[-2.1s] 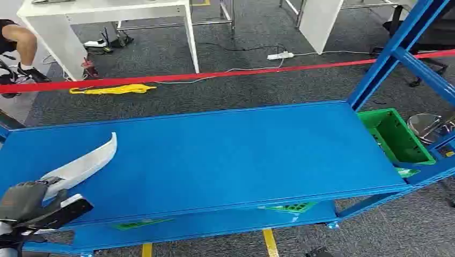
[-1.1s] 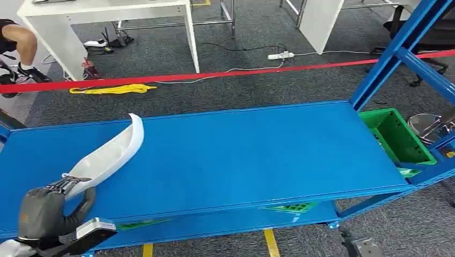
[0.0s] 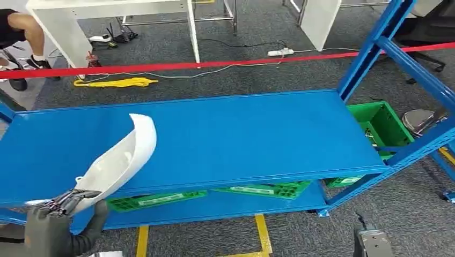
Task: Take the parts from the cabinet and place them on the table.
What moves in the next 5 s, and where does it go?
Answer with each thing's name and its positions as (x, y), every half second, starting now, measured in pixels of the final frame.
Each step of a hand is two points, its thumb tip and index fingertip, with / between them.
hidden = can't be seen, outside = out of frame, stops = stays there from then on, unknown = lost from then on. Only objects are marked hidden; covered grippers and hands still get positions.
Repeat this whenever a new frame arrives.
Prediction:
white curved plastic cover: (118, 163) (122, 170) (127, 172) (128, 169) (147, 165) (158, 164) (159, 166) (166, 166) (169, 165) stops
left robot hand: (101, 201)/(102, 192) (102, 207)/(102, 200) (105, 208)/(107, 202) (106, 205)/(106, 198) (125, 200)/(127, 192) (137, 197)/(140, 188) (138, 197)/(138, 188) (142, 198)/(140, 187) stops
right robot hand: (357, 230)/(358, 215) (343, 224)/(345, 209) (336, 224)/(337, 210) (340, 224)/(338, 209) (352, 229)/(353, 214) (362, 231)/(363, 217) (367, 231)/(366, 217) (369, 235)/(369, 221) (370, 242)/(368, 229) (370, 250)/(368, 238) (366, 253)/(364, 243)

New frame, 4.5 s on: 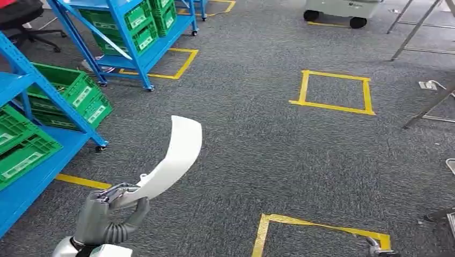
white curved plastic cover: (171, 165) (172, 164) (173, 163) (164, 163) (126, 162) (116, 156) (125, 146) (162, 135) (159, 135) (160, 138) (157, 138)
left robot hand: (144, 198)/(140, 187) (146, 198)/(141, 187) (147, 197)/(142, 187) (141, 198)/(135, 188) (113, 201)/(102, 190) (107, 193)/(94, 183) (115, 181)/(103, 171) (149, 170)/(139, 160) (150, 169)/(139, 160) (150, 171)/(139, 162) (147, 171)/(136, 162)
right robot hand: (370, 250)/(368, 238) (366, 253)/(364, 243) (363, 256)/(360, 246) outside outside outside outside outside outside outside outside

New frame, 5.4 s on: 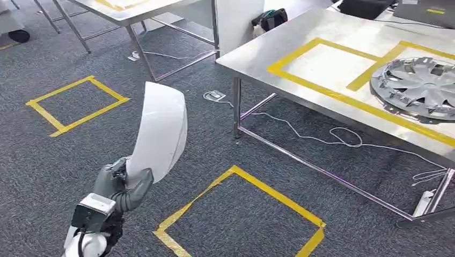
white curved plastic cover: (159, 135) (156, 136) (153, 138) (151, 138) (148, 142) (151, 144) (157, 145) (161, 144) (173, 137) (170, 128) (154, 119)
left robot hand: (149, 169)/(137, 160) (145, 170)/(134, 161) (143, 171)/(131, 162) (140, 172)/(129, 163) (137, 175)/(126, 166) (138, 177)/(128, 167) (143, 177)/(132, 165) (146, 174)/(136, 162) (157, 163)/(148, 151) (156, 150)/(150, 138) (144, 138)/(142, 128)

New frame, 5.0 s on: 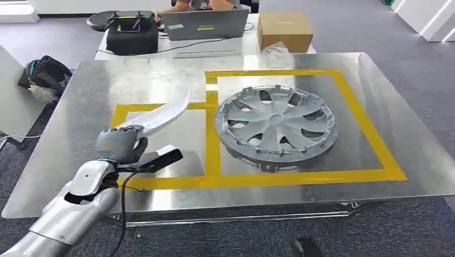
white curved plastic cover: (154, 119) (152, 124) (150, 130) (148, 136) (166, 143) (167, 145) (166, 143) (156, 132) (157, 115) (158, 98) (186, 85)
left robot hand: (144, 138)/(142, 128) (141, 145)/(138, 134) (137, 151)/(135, 141) (133, 158)/(131, 147) (147, 160)/(152, 148) (156, 177)/(156, 137) (168, 179)/(159, 143) (107, 206)/(107, 161) (36, 215)/(33, 190) outside outside

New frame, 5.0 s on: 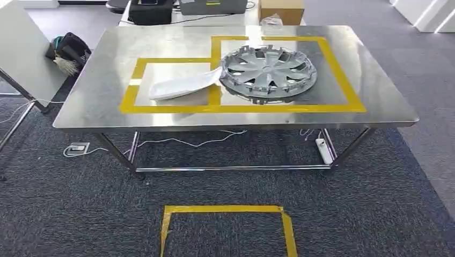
white curved plastic cover: (186, 85) (200, 80) (237, 78) (281, 77) (338, 87) (382, 94) (427, 113) (445, 121) hidden hidden hidden

